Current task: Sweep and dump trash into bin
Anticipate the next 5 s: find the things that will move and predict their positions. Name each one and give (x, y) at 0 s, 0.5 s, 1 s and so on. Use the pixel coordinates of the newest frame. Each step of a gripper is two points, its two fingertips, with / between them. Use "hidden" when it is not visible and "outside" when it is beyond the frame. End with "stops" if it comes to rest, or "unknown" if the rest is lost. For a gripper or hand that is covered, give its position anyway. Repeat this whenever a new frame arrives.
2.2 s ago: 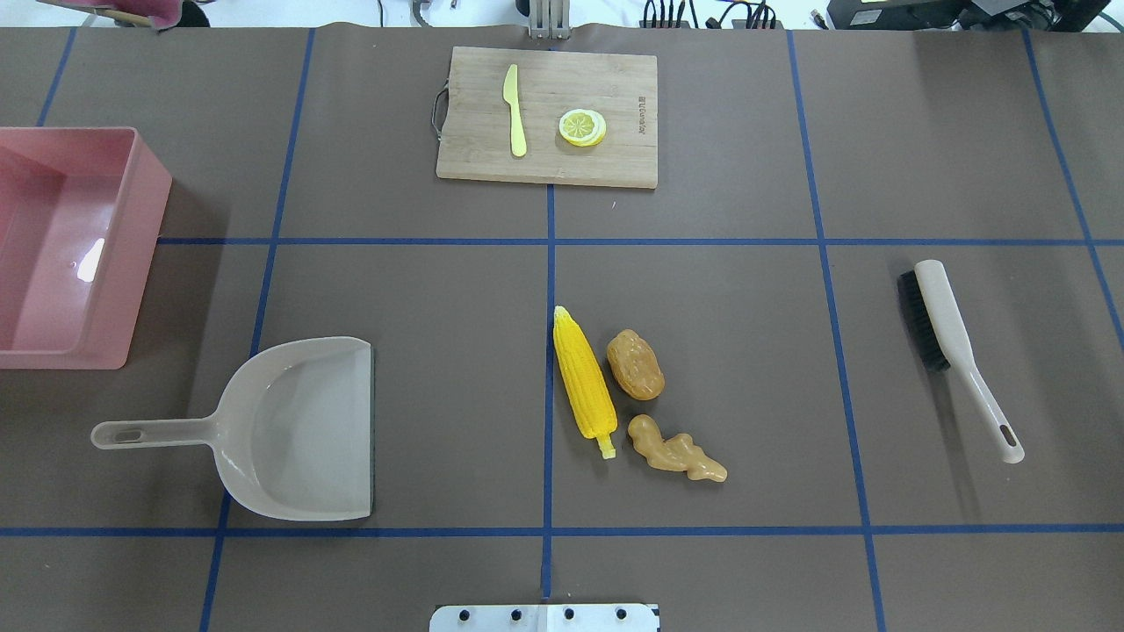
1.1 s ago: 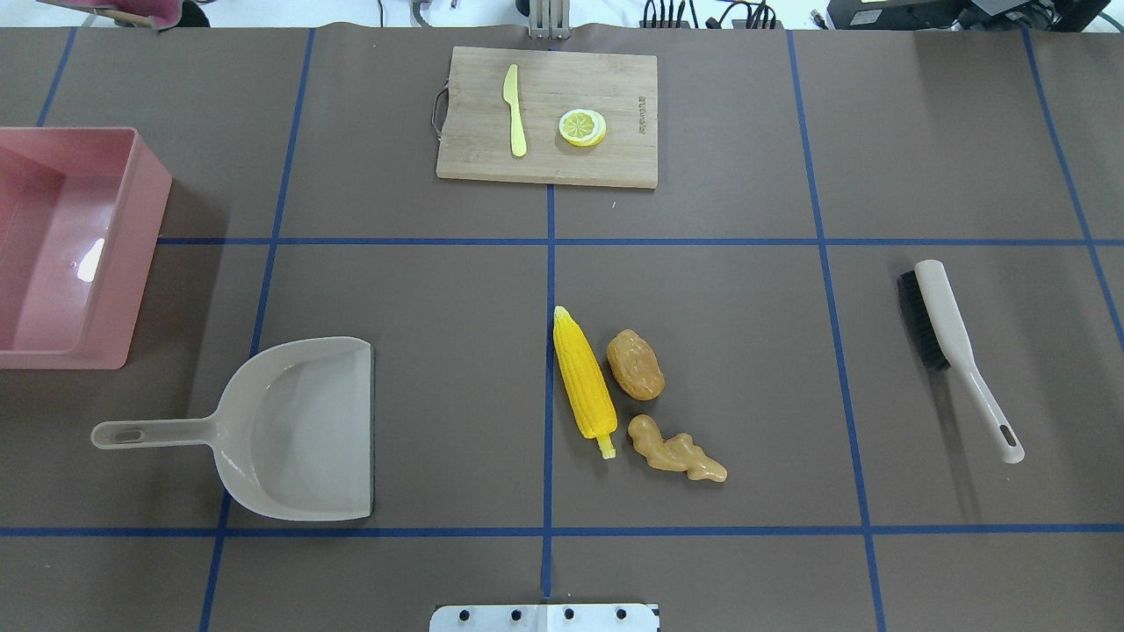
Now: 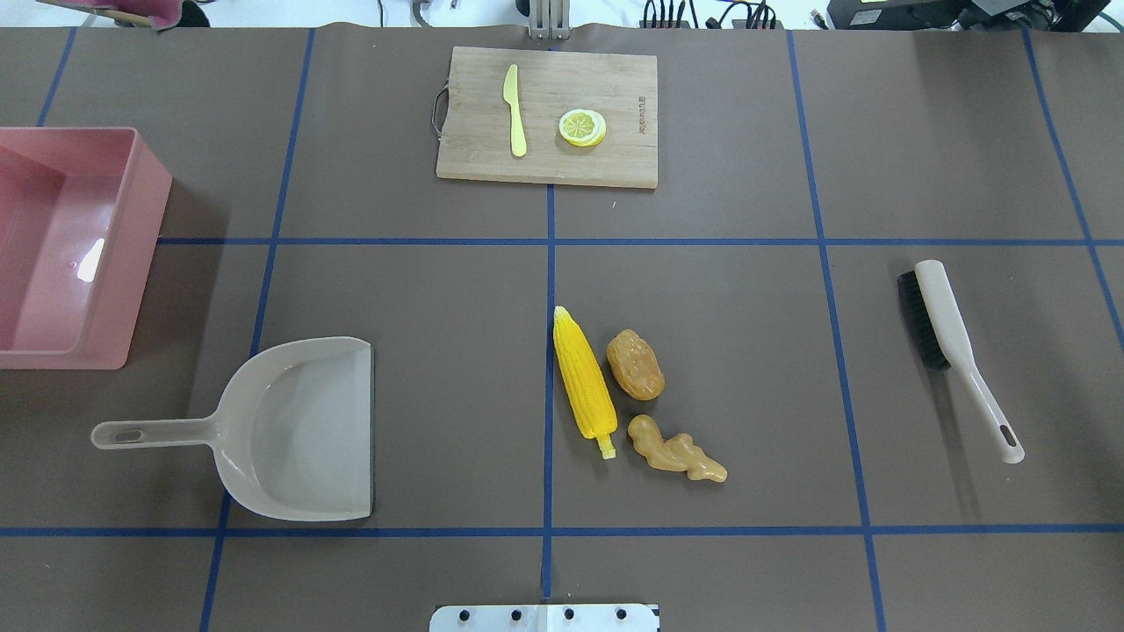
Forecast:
white hand brush with black bristles: (952, 348) (952, 348) (952, 348) (952, 348) (952, 348) (952, 348) (952, 348) (953, 348) (953, 348) (956, 337) (979, 294)
robot's left gripper: outside outside outside outside (45, 266)/(99, 314) (95, 311)/(122, 379) (139, 324)/(151, 396) (170, 362)/(174, 434) (166, 385)/(163, 457) (170, 388)/(165, 458) (173, 395)/(168, 458)
robot's right gripper: outside (1073, 294)/outside (991, 373)/(1063, 363) (973, 424)/(1044, 414) (970, 432)/(1040, 421) (960, 425)/(1027, 415) (954, 419)/(1014, 410) (957, 419)/(1005, 412) (968, 417)/(988, 414) (969, 386)/(988, 383) (991, 360)/(1011, 358)

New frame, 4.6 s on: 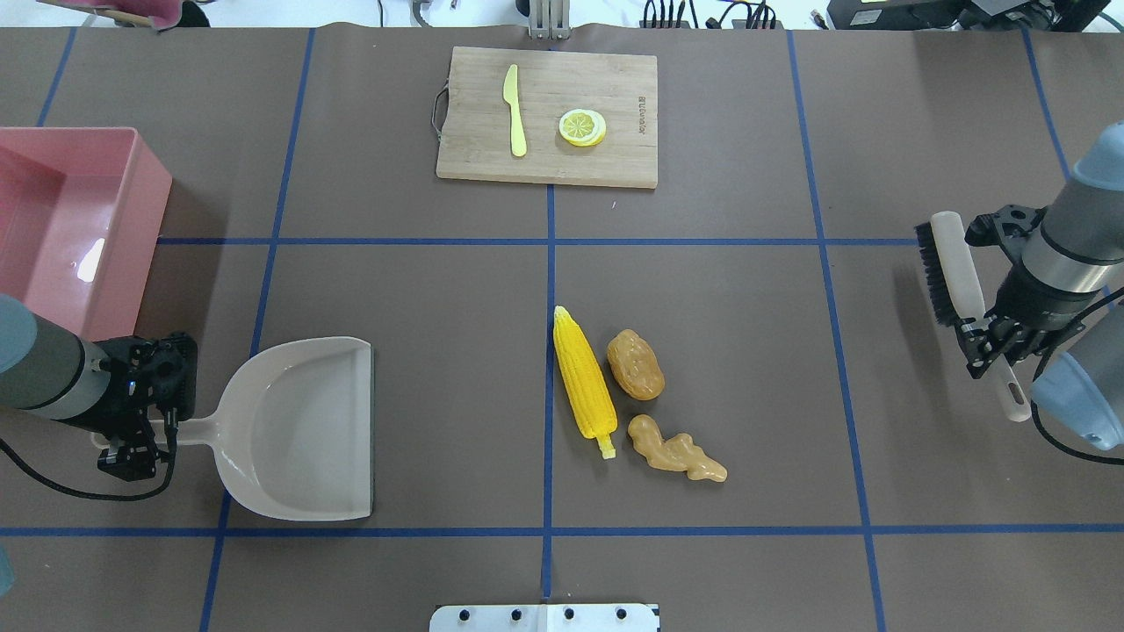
beige dustpan: (278, 430) (278, 428) (279, 426) (284, 427) (311, 420) (401, 360) (446, 350) (465, 373) (472, 381) stops
white hand brush with black bristles: (968, 304) (982, 291) (993, 276) (965, 251) (936, 247) (947, 294) (947, 311) (903, 346) (858, 383) (816, 415) (781, 452)
robot's left gripper: (171, 389)/(166, 459) (174, 399)/(169, 458) (181, 439)/(181, 442) (182, 441)/(182, 441) (237, 410)/(237, 410) (312, 356)/(312, 356) (354, 352)/(354, 352) (375, 380)/(375, 380) (377, 385)/(377, 385) stops
robot's right gripper: (971, 377)/(991, 375) (998, 360)/(1019, 358) (989, 351)/(1009, 352) (949, 322)/(967, 321) (917, 336)/(934, 337) (958, 382)/(972, 383) (946, 386)/(958, 388) (908, 417)/(921, 420) (811, 478)/(826, 481) (788, 504)/(804, 506) (781, 544)/(795, 544)

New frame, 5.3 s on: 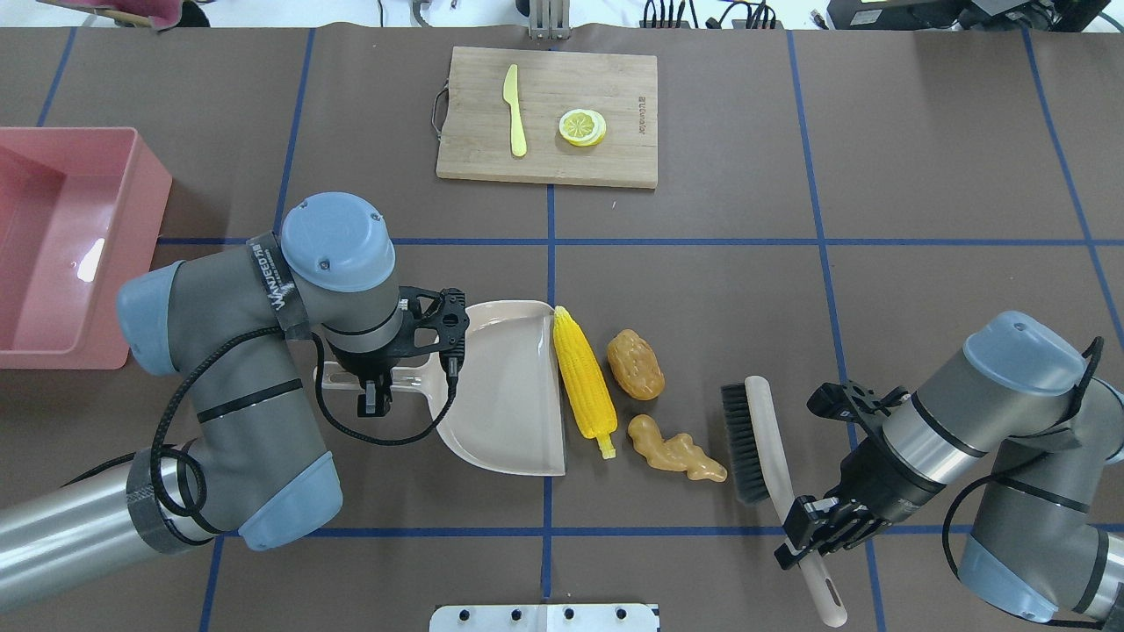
white hand brush with black bristles: (775, 486) (754, 509) (711, 511) (654, 474) (612, 453) (575, 438) (558, 430) (605, 376) (670, 310) (704, 305) (683, 337)
yellow corn cob: (585, 379) (585, 379) (585, 379) (570, 378) (543, 369) (516, 358) (506, 354) (504, 347) (504, 340) stops
brown potato: (636, 365) (636, 365) (633, 364) (616, 346) (610, 336) stops
tan ginger root: (676, 451) (672, 450) (654, 446) (609, 439) (564, 437) (520, 439) (503, 436) (505, 429) (510, 421) stops
robot's right gripper: (780, 561)/(794, 561) (763, 583)/(779, 583) (711, 586)/(727, 586) (651, 550)/(668, 550) (603, 520)/(620, 520) (559, 504)/(577, 505) (539, 497)/(557, 499) (579, 468)/(597, 471) (662, 378)/(678, 382) (707, 377)/(720, 379) (683, 408)/(697, 409)

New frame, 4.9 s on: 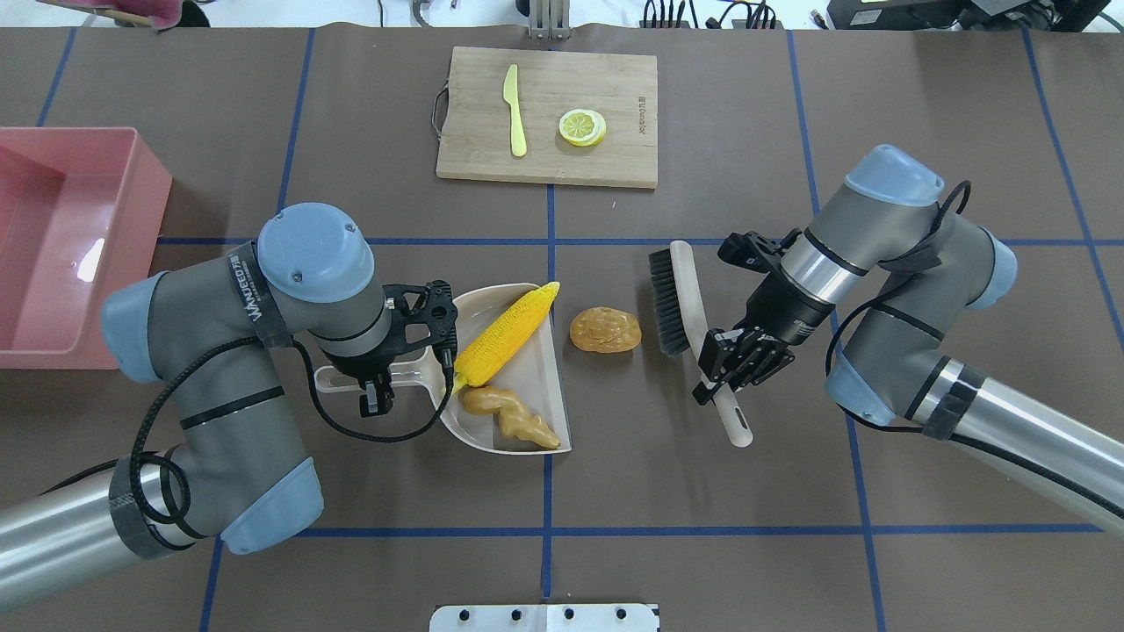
beige dustpan: (486, 370) (486, 370) (486, 370) (485, 369) (484, 366) (486, 362) (500, 345) (497, 310) (399, 234) (302, 159) (167, 113)
white hand brush with black bristles: (694, 332) (655, 354) (621, 374) (586, 387) (567, 398) (572, 397) (615, 352) (684, 280) (777, 217) (870, 153) (927, 127)
yellow corn cob: (506, 337) (505, 336) (504, 336) (502, 333) (502, 329) (504, 325) (514, 309) (504, 275) (401, 201) (298, 126) (159, 81)
brown potato: (606, 330) (591, 334) (570, 340) (538, 353) (520, 364) (522, 363) (536, 345) (532, 308) (438, 225) (343, 142) (210, 85)
tan ginger root: (511, 416) (511, 416) (511, 416) (511, 416) (508, 421) (512, 419) (532, 402) (537, 366) (455, 282) (373, 198) (251, 137)
robot's left gripper: (386, 386)/(386, 386) (385, 386)/(385, 386) (385, 386)/(385, 386) (385, 385)/(385, 385) (386, 384)/(386, 384) (393, 380)/(393, 380) (405, 371)/(405, 371) (425, 359)/(425, 359) (410, 315)/(410, 315) (281, 245)/(281, 245) (107, 215)/(107, 215)
robot's right gripper: (691, 404)/(705, 405) (650, 426)/(664, 426) (615, 449)/(630, 449) (579, 456)/(596, 457) (556, 470)/(573, 471) (571, 465)/(588, 467) (606, 419)/(623, 423) (669, 340)/(685, 346) (772, 229)/(787, 238) (869, 188)/(882, 195) (906, 202)/(919, 207)

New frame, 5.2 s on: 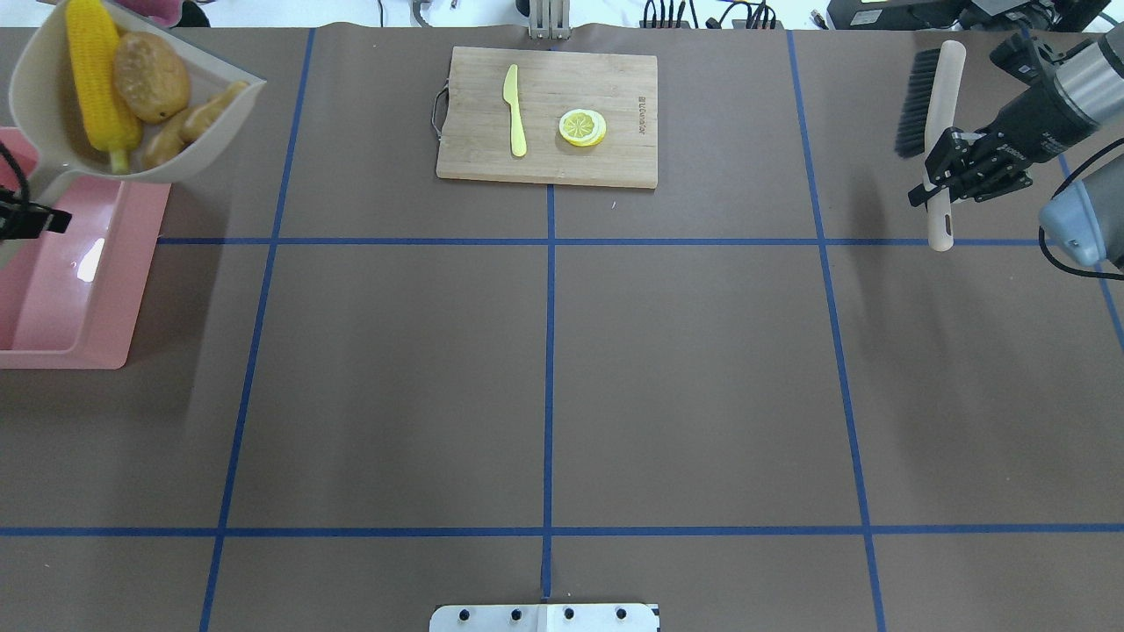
beige dustpan: (109, 109) (12, 151) hidden hidden hidden hidden hidden hidden hidden hidden hidden
white hand brush with black bristles: (933, 132) (928, 149) (945, 179) (992, 252) (1005, 327) (983, 364) (960, 402) (942, 418) (929, 411) (916, 404) (913, 403)
yellow corn cob: (100, 75) hidden hidden hidden hidden hidden hidden hidden hidden (70, 188) (70, 188)
brown potato: (151, 75) hidden hidden hidden hidden hidden hidden (28, 256) (60, 240) (92, 223) (100, 219)
tan ginger root: (195, 125) hidden hidden hidden hidden hidden hidden (18, 304) (45, 304) (72, 304) (79, 304)
robot's left gripper: (50, 219)/(50, 219) outside outside outside outside outside outside outside outside outside outside
robot's right gripper: (907, 205)/(921, 211) (898, 222)/(915, 230) (941, 258)/(960, 258) (1014, 336)/(1033, 333) (1004, 423)/(1025, 422) (993, 473)/(1013, 472) (975, 498)/(995, 497) (940, 487)/(960, 485) (925, 478)/(945, 478) (920, 476)/(940, 475) (896, 468)/(945, 466)

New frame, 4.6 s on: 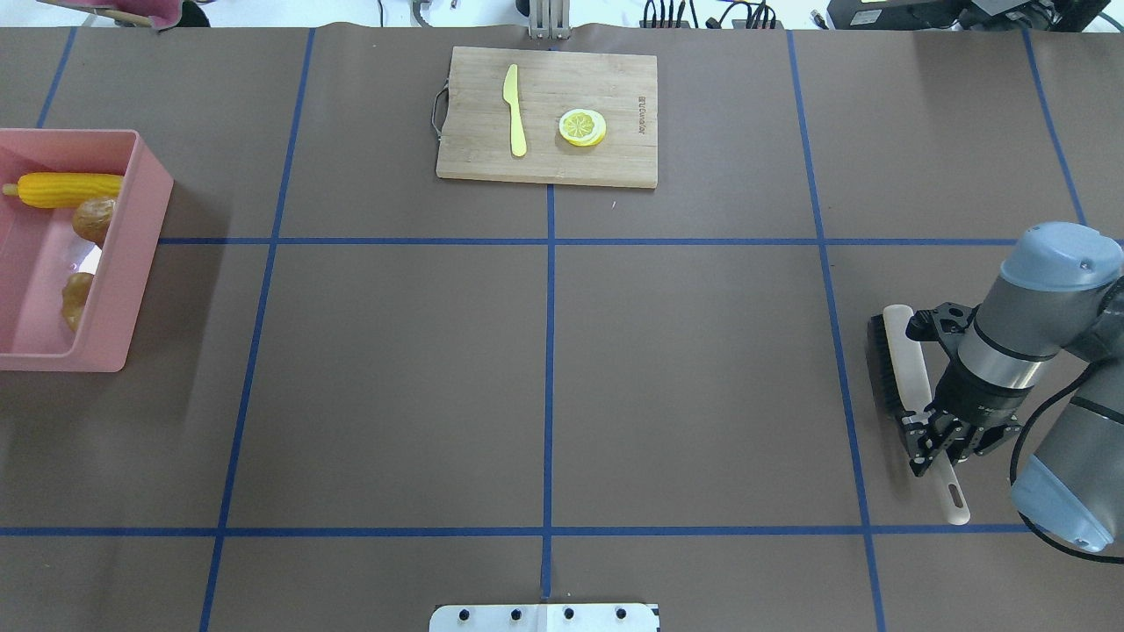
beige dustpan: hidden hidden (7, 158) (149, 200) (300, 254) (359, 320) stops
robot's left gripper: outside outside outside outside (205, 288)/(205, 288) (258, 337)/(258, 337) (269, 337)/(269, 337) (273, 324)/(273, 333) (267, 289)/(281, 349) (155, 240)/(207, 283) outside/(15, 208)
robot's right gripper: (915, 473)/(937, 472) (890, 463)/(953, 461) (930, 383)/(1001, 390) (1044, 293)/(1119, 292) outside outside outside outside stops

